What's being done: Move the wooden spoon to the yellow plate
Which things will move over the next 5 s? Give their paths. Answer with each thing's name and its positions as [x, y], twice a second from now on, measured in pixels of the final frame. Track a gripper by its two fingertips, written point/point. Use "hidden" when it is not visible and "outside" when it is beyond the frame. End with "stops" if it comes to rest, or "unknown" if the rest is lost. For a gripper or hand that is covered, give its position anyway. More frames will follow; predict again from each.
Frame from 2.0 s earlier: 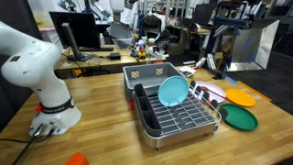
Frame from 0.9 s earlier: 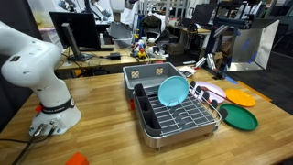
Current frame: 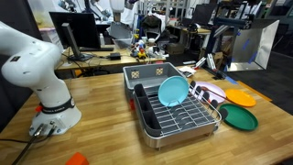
gripper: outside [291, 47]/[284, 46] [273, 61]/[263, 66] [273, 61]/[263, 65] [262, 70]/[252, 74] [247, 76]/[236, 81] [244, 76]/[234, 81] [239, 77]/[228, 81] [230, 83]/[220, 87] [226, 86]/[216, 91] [221, 87]/[212, 92]

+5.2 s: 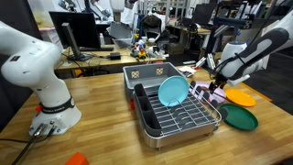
dark wooden spoon: [214, 94] [214, 94] [215, 94] [215, 93] [217, 89] [225, 88] [234, 89] [244, 90] [244, 90] [245, 90] [250, 89]
gripper: [221, 89]/[212, 93] [221, 91]/[213, 96] [218, 93]/[213, 96] [216, 95]/[214, 95] [216, 90]/[215, 91] [225, 86]/[223, 86] [238, 87]/[236, 87] [245, 91]/[243, 91] [244, 92]/[242, 92] [244, 92]/[242, 92] [253, 89]/[251, 89]

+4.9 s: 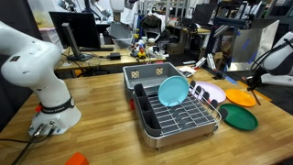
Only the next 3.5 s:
dark wooden spoon: [250, 89] [250, 88] [248, 92] [248, 92] [250, 91] [251, 93] [246, 92] [243, 95]
gripper: [251, 90]/[249, 90] [250, 89]/[248, 89] [248, 93]/[246, 93] [248, 93]/[246, 93] [250, 93]/[249, 92] [252, 96]/[250, 95] [247, 94]/[245, 93] [245, 97]/[243, 96]

